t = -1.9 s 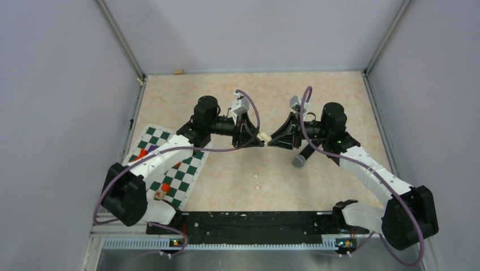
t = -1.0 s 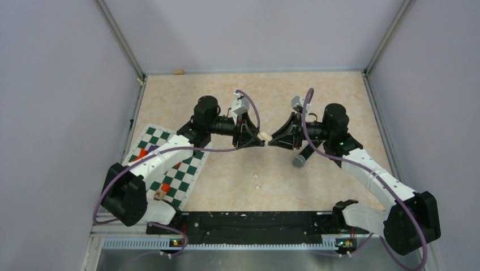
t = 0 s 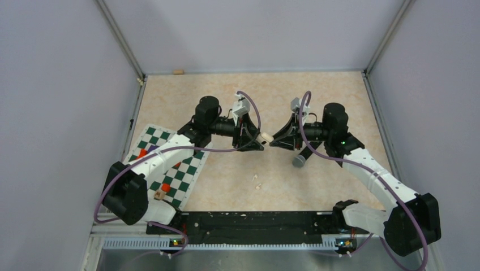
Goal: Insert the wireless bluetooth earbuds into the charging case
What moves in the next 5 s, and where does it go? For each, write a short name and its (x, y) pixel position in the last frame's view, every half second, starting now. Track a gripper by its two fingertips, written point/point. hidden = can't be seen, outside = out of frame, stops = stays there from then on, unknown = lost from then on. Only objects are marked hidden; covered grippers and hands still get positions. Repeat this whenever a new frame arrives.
cream charging case: (266, 137) (266, 139) (265, 140) (265, 141) (265, 141) (266, 142) (267, 142) (262, 138) (244, 134) (235, 136) (232, 138)
robot's left gripper: (264, 139)/(264, 148) (265, 143)/(265, 152) (265, 144)/(265, 151) (265, 143)/(265, 151) (265, 144)/(265, 149) (266, 145)/(266, 150) (266, 145)/(266, 150) (265, 146)/(265, 150) (241, 131)/(242, 137) (231, 142)/(232, 147) (230, 141)/(230, 146)
robot's right gripper: (270, 142)/(270, 139) (268, 144)/(269, 140) (268, 145)/(269, 141) (269, 146)/(269, 142) (268, 148)/(269, 139) (267, 145)/(270, 130) (270, 135)/(276, 119) (275, 130)/(285, 111) (269, 137)/(277, 123) (255, 162)/(259, 153) (252, 174)/(254, 168)

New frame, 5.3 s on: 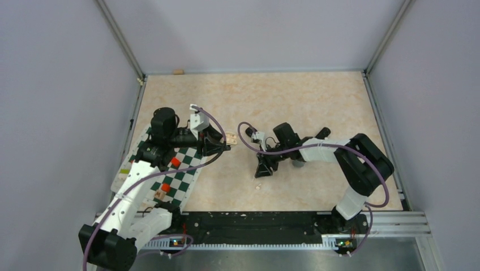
cream charging case: (231, 138) (230, 138) (230, 138) (233, 137) (240, 135) (248, 138) (248, 142) stops
white earbud: (256, 177) hidden (254, 176) (261, 154) (270, 123) (266, 120) (255, 132) (248, 138) stops
robot's left gripper: (230, 141)/(231, 147) (230, 141)/(231, 146) (230, 141)/(231, 147) (231, 139)/(232, 145) (239, 139)/(239, 144) (247, 142)/(247, 147) (246, 145)/(246, 150) stops
robot's right gripper: (255, 176)/(256, 171) (253, 179)/(254, 175) (254, 177)/(254, 176) (265, 145)/(266, 144) (277, 112)/(279, 110) (268, 118)/(270, 116) (255, 132)/(255, 129) (248, 138)/(249, 135) stops

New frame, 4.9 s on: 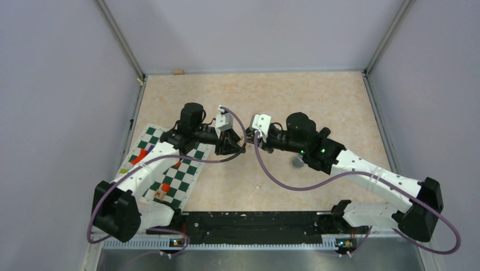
cream charging case: (245, 142) (245, 140) (244, 138) (244, 138) (244, 139) (243, 139) (243, 139) (242, 136) (233, 133) (227, 130) (224, 129)
white earbud: (247, 139) (244, 138) (244, 137) (243, 137) (242, 137) (242, 138) (241, 138) (241, 138) (230, 135) (223, 132) (220, 131)
robot's left gripper: (246, 145)/(246, 151) (246, 143)/(246, 148) (245, 141)/(245, 146) (244, 142)/(245, 147) (244, 142)/(244, 147) (244, 144)/(244, 148) (244, 141)/(244, 147) (243, 140)/(243, 145) (233, 134)/(233, 141) (229, 132)/(230, 138) (226, 131)/(227, 137)
robot's right gripper: (245, 138)/(246, 136) (244, 136)/(245, 133) (244, 134)/(244, 131) (242, 135)/(243, 132) (242, 135)/(242, 133) (240, 137)/(241, 133) (238, 141)/(239, 136) (242, 146)/(244, 129) (259, 155)/(263, 129) (261, 167)/(261, 143) (263, 184)/(260, 162)

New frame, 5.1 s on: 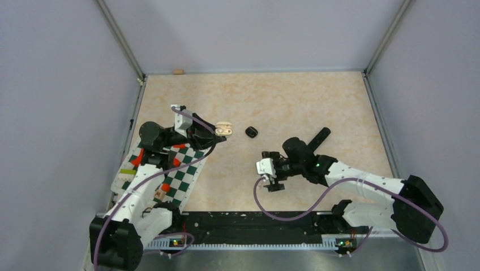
white earbud: (258, 187) hidden hidden hidden hidden hidden (255, 178) (254, 179) (254, 179) (254, 179) (257, 172)
robot's right gripper: (263, 185)/(259, 164) (257, 189)/(253, 178) (258, 190)/(254, 180) (256, 188)/(253, 176) (252, 180)/(251, 170) (251, 169)/(252, 161) (252, 177)/(253, 171) (254, 179)/(255, 174) (252, 179)/(253, 175) (253, 177)/(253, 176) (254, 170)/(255, 169)

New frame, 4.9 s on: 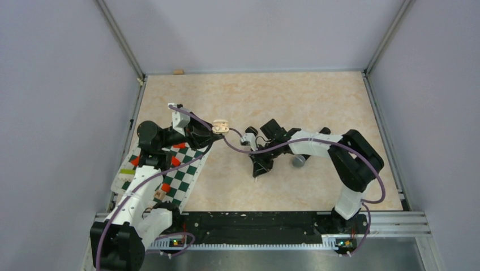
cream charging case: (221, 127) (221, 126) (233, 133) (244, 138) (238, 130) (245, 142) (247, 141) (245, 143) (244, 143) stops
white earbud: (217, 129) (217, 128) (230, 135) (241, 140) hidden hidden (245, 142) (243, 143) (242, 144) stops
white earbud: (256, 178) (263, 147) (271, 119) (258, 128) (258, 129) (253, 133) (252, 138) (251, 143) (250, 143) (247, 141) (245, 140)
robot's left gripper: (222, 129)/(223, 135) (223, 128)/(224, 134) (233, 135)/(234, 140) (244, 142)/(244, 147) (238, 131)/(238, 136) (244, 145)/(244, 150) (246, 144)/(246, 149) (244, 145)/(244, 150) (243, 146)/(243, 151) (243, 143)/(243, 149) (242, 142)/(242, 148)
robot's right gripper: (253, 175)/(254, 173) (261, 146)/(261, 144) (270, 120)/(271, 117) (259, 127)/(259, 125) (258, 129)/(258, 126) (255, 129)/(256, 126) (253, 136)/(254, 134) (251, 142)/(251, 139) (251, 144)/(251, 141) (247, 140)/(248, 137) (246, 139)/(247, 136)

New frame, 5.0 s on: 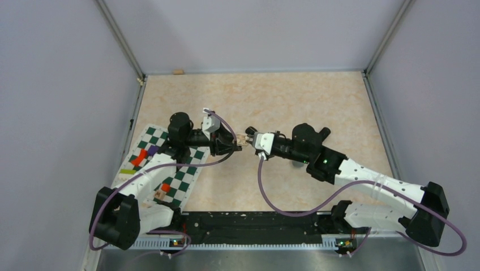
white earbud: (245, 140) (245, 140) (244, 140) (243, 143) (243, 146) (242, 148) (241, 149) (241, 150) (241, 147) (241, 139) (243, 143)
robot's right gripper: (246, 139)/(247, 136) (245, 140)/(246, 137) (245, 140)/(245, 137) (243, 148)/(246, 132) (251, 146)/(260, 118) (246, 148)/(254, 121) (243, 147)/(252, 121) (240, 145)/(250, 119) (250, 134)/(264, 109) (260, 111)/(279, 89) (254, 127)/(266, 102)

